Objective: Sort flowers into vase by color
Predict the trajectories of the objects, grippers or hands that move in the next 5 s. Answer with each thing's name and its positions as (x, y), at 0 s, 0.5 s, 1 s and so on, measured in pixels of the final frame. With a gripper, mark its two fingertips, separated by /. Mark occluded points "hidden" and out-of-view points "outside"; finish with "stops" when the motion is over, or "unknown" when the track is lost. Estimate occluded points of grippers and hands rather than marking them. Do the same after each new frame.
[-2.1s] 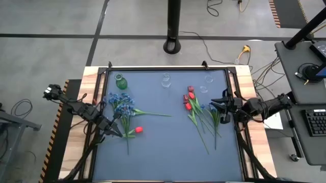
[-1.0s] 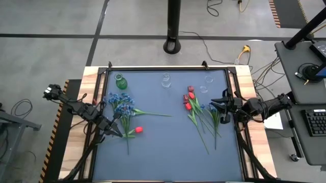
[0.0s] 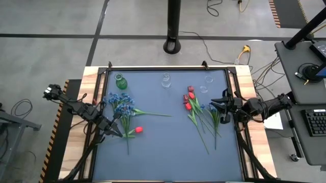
robot's left gripper: (122, 137)/(122, 137) (122, 137)/(122, 137) (116, 133)/(116, 133) (109, 129)/(109, 129) (121, 118)/(121, 118) (132, 115)/(132, 115) (147, 121)/(147, 121) (142, 126)/(142, 126) (141, 128)/(141, 128) (140, 127)/(140, 127) (136, 127)/(136, 127)
robot's right gripper: (208, 104)/(208, 102) (208, 104)/(208, 102) (208, 105)/(208, 103) (208, 106)/(208, 104) (208, 106)/(208, 105) (199, 106)/(200, 105) (199, 115)/(199, 114) (195, 121)/(196, 120) (190, 121)/(190, 120) (177, 122)/(178, 118) (172, 120)/(173, 114)

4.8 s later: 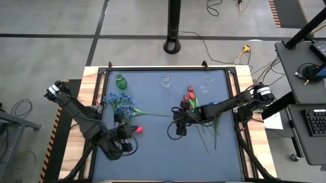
bright red tulip: (195, 121) (195, 121) (195, 121) (194, 121) (193, 121) (192, 120) (185, 114) (175, 92) (172, 73) (171, 63) (171, 53)
robot's left gripper: (138, 126)/(138, 127) (135, 126)/(135, 126) (135, 121)/(135, 121) (135, 119)/(135, 119) (135, 119)/(135, 119) (135, 117)/(135, 117) (135, 117)/(135, 117) (141, 126)/(141, 126) (153, 127)/(153, 127) (145, 98)/(145, 98) (143, 94)/(143, 94)
robot's right gripper: (173, 121)/(174, 116) (179, 113)/(181, 108) (191, 119)/(195, 115) (193, 124)/(197, 119) (193, 123)/(194, 122) (193, 122)/(193, 122) (190, 118)/(190, 118) (169, 97)/(169, 97) (175, 68)/(175, 68) (174, 59)/(174, 59) (168, 57)/(168, 57)

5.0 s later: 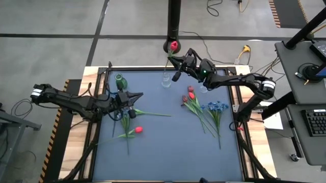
bright red tulip: (171, 53) (169, 54) (169, 55) (168, 63) (169, 68) (171, 70) stops
robot's left gripper: (143, 94)/(143, 94) (142, 93)/(142, 93) (142, 93)/(142, 93) (142, 93)/(142, 93) (143, 94)/(143, 94) (140, 97)/(140, 97) (140, 103)/(140, 103) (128, 125)/(129, 125) (122, 126)/(129, 128) (123, 126)/(128, 128) (125, 127)/(126, 127)
robot's right gripper: (168, 57)/(168, 57) (167, 58)/(167, 58) (167, 60)/(167, 58) (166, 63)/(169, 59) (170, 65)/(174, 59) (174, 68)/(179, 61) (176, 72)/(182, 64) (179, 76)/(184, 68) (179, 78)/(183, 70) stops

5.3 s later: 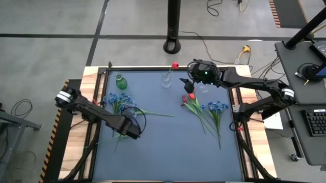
blue flower bunch: (126, 117) (138, 107) (155, 108) (166, 111) (173, 110) (180, 108) (181, 106) (183, 104) (199, 83) (216, 61) (217, 58)
robot's left gripper: (124, 126)/(124, 126) (130, 117)/(130, 117) (152, 120)/(152, 120) (162, 112)/(162, 112) (172, 114)/(172, 114) (177, 112)/(177, 112) (176, 111)/(177, 112) (172, 108)/(174, 114) (157, 104)/(159, 112) (154, 102)/(156, 110) (153, 101)/(156, 109)
robot's right gripper: (180, 79)/(184, 71) (185, 85)/(188, 76) (187, 99)/(189, 91) (180, 114)/(180, 104) (176, 115)/(175, 104) (174, 115)/(173, 105) (173, 112)/(173, 108) (174, 108)/(174, 108) (189, 82)/(190, 81) (211, 58)/(212, 58) (212, 59)/(212, 59)

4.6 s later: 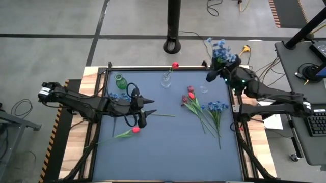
blue flower bunch: (219, 56) (217, 58) (215, 59) (214, 60) (213, 63) (212, 67) stops
robot's left gripper: (154, 102)/(156, 110) (153, 101)/(156, 109) (153, 101)/(156, 109) (153, 101)/(156, 109) (153, 101)/(156, 109) (153, 101)/(156, 109) (154, 102)/(156, 109) (152, 103)/(154, 110) (150, 105)/(153, 112) (150, 106)/(152, 113) (148, 110)/(150, 118)
robot's right gripper: (212, 59)/(212, 59) (212, 59)/(212, 59) (211, 61)/(211, 61) (208, 62)/(212, 61) (207, 64)/(213, 61) (208, 67)/(218, 63) (212, 67)/(222, 63) (213, 74)/(223, 70) (212, 87)/(220, 83) (198, 111)/(203, 104) (189, 117)/(194, 111)

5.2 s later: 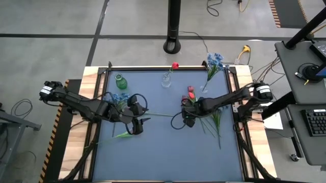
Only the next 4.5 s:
dark red tulip: (194, 110) (194, 110) (193, 111) (192, 110) (189, 104) (186, 101) (179, 107) (172, 111) stops
robot's left gripper: (148, 110)/(150, 118) (148, 110)/(150, 118) (148, 110)/(150, 118) (148, 109)/(150, 116) (153, 111)/(155, 119) (158, 112)/(159, 120) (171, 115)/(173, 123) (175, 115)/(177, 123) (176, 115)/(176, 116) (175, 116)/(175, 116)
robot's right gripper: (190, 116)/(194, 109) (191, 113)/(194, 108) (191, 111)/(192, 109) (191, 110)/(191, 109) (189, 105)/(189, 105) (185, 102)/(185, 102) (178, 110)/(178, 110) (172, 114)/(172, 114) (170, 114)/(170, 114) (170, 115)/(169, 111)

